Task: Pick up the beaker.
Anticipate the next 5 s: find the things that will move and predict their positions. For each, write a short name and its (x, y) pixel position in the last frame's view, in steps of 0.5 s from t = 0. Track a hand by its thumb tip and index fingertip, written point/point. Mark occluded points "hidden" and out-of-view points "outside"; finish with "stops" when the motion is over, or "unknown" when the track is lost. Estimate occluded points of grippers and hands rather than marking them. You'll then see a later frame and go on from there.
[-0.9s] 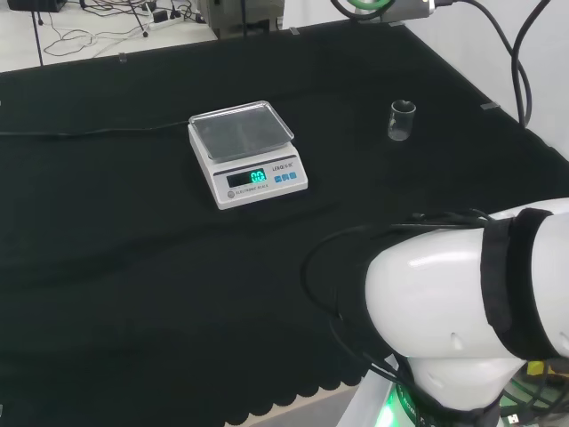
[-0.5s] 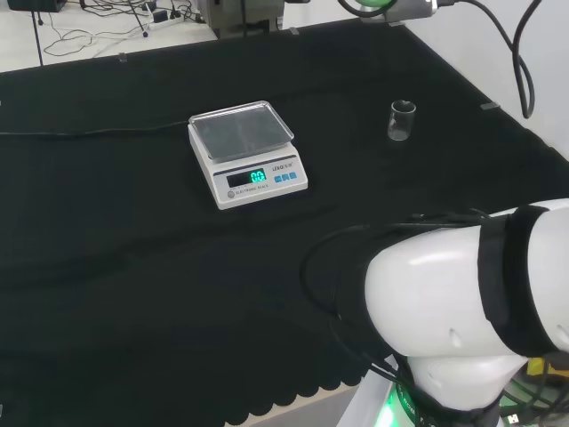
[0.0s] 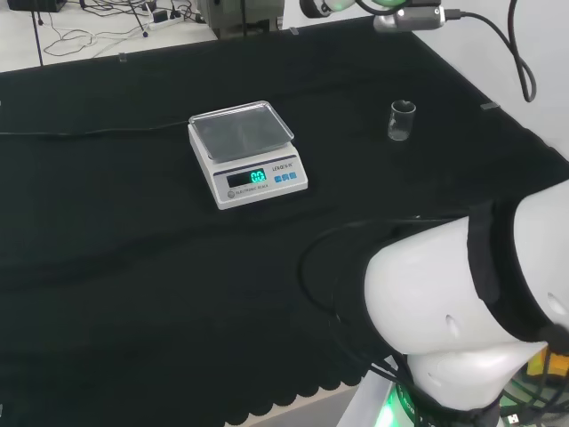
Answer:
five-fingered robot hand: (305, 9)/(333, 0) (321, 27)/(341, 2) (338, 43)/(348, 18) (375, 44)/(383, 20) (401, 43)/(408, 18) (385, 58)/(394, 34) (370, 74)/(381, 48) (369, 91)/(380, 61) (371, 102)/(383, 74) (372, 111)/(384, 84) (379, 121)/(387, 93)

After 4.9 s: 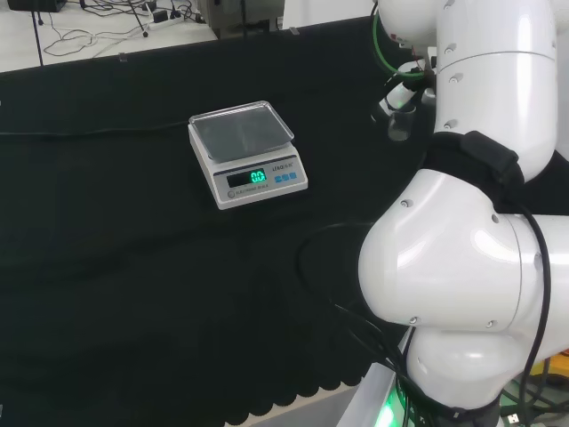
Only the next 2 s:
small clear glass beaker: (401, 121) (400, 123) (396, 110) (391, 97) (389, 89)
five-fingered robot hand: (375, 118)/(386, 91) (392, 131)/(390, 104) (392, 118)/(387, 91) (392, 105)/(383, 79) (392, 97)/(381, 71)

